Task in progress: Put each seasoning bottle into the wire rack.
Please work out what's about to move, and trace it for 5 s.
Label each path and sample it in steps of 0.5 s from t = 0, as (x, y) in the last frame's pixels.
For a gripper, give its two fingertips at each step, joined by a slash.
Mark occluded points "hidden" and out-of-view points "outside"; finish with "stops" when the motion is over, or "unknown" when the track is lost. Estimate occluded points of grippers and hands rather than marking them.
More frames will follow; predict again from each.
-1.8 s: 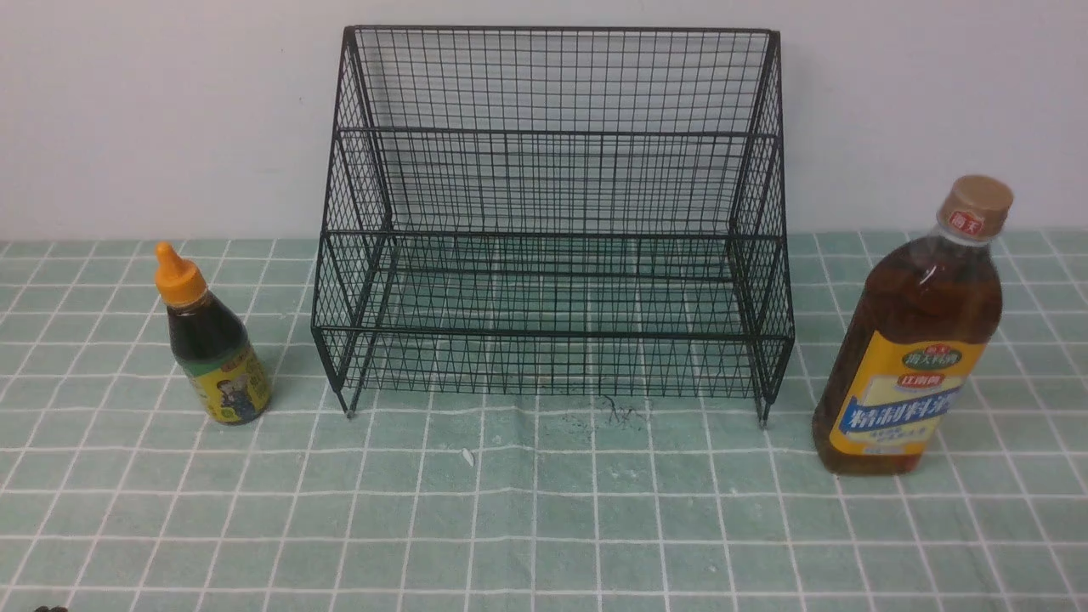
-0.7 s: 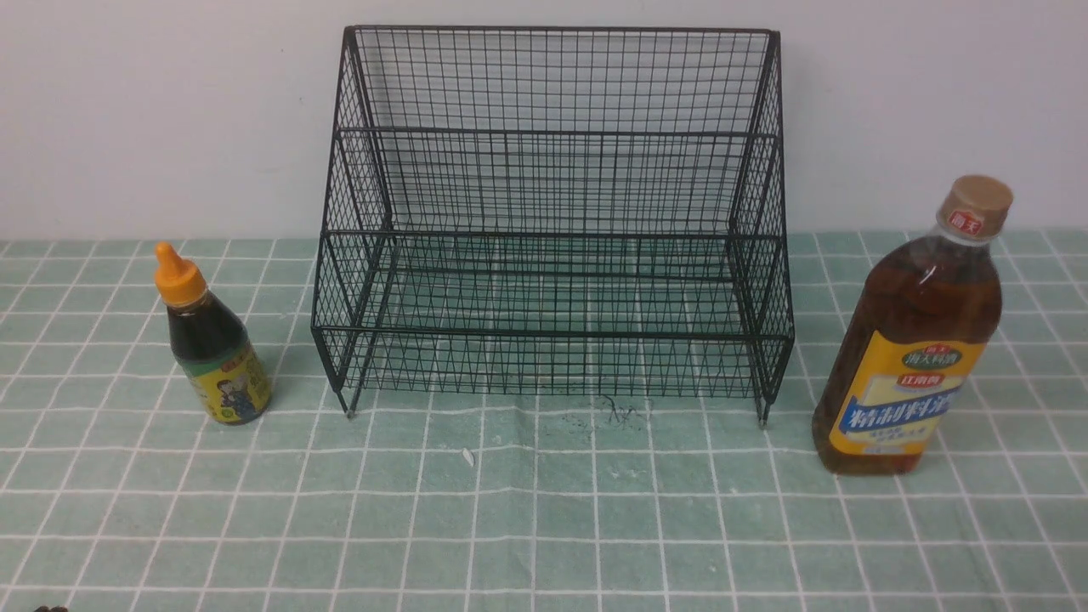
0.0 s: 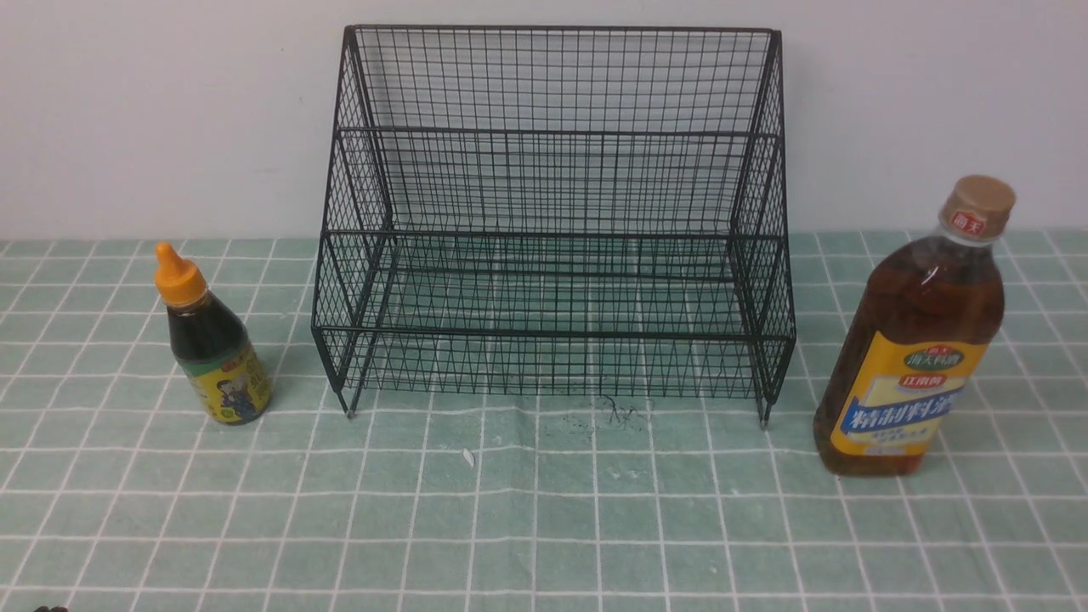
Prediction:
large amber cooking wine bottle: (911, 338) (911, 338) (911, 338) (911, 338) (911, 338) (911, 338) (911, 338) (911, 338) (916, 315) (939, 200) (873, 171)
robot's right gripper: outside outside (989, 141)/(1052, 146) (909, 193)/(989, 187) (921, 210)/(992, 206) (927, 210)/(983, 207) (907, 209)/(984, 209) (926, 241)/(1007, 239) (928, 249)/(982, 245) (984, 104)/(1045, 98) outside

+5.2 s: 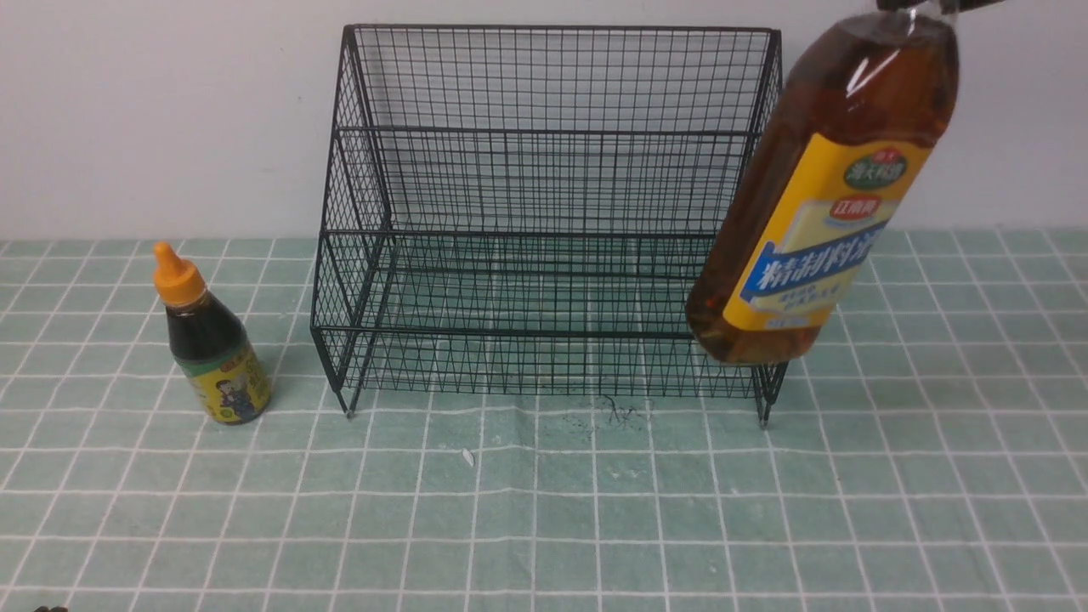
large amber cooking wine bottle: (831, 168) (770, 148) (751, 170) (733, 207) (713, 242) (704, 240) stops
robot's left gripper: outside outside outside outside outside outside outside (36, 585)/(36, 585) outside (11, 453)/(11, 453) (104, 249)/(105, 249)
robot's right gripper: outside (798, 4)/(846, 7) (791, 16)/(840, 19) (740, 78)/(792, 72) (711, 133)/(761, 125) outside outside outside outside outside outside

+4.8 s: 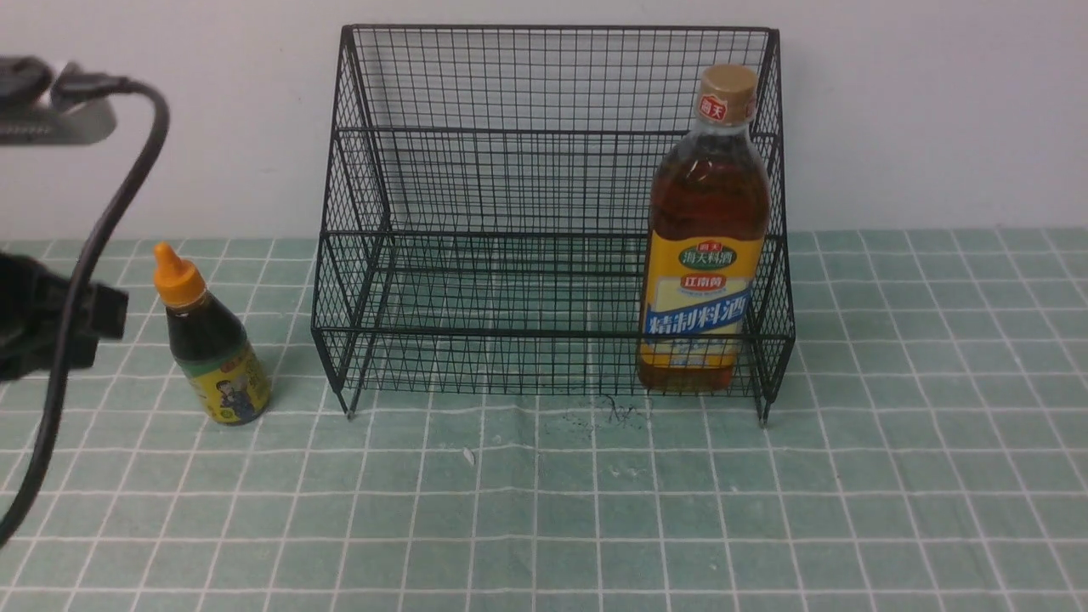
small dark sauce bottle with orange cap: (214, 345) (214, 345) (214, 345) (184, 334) (193, 279) (320, 194) (355, 250) (385, 294) (400, 294) stops
robot's left gripper: (79, 354)/(79, 354) (125, 232)/(164, 238) (146, 264)/(227, 278) (171, 293)/(213, 300) (118, 132)/(171, 139) (283, 105)/(330, 113) (347, 174)/(388, 181) (374, 230)/(413, 239) (304, 156)/(354, 168) outside outside

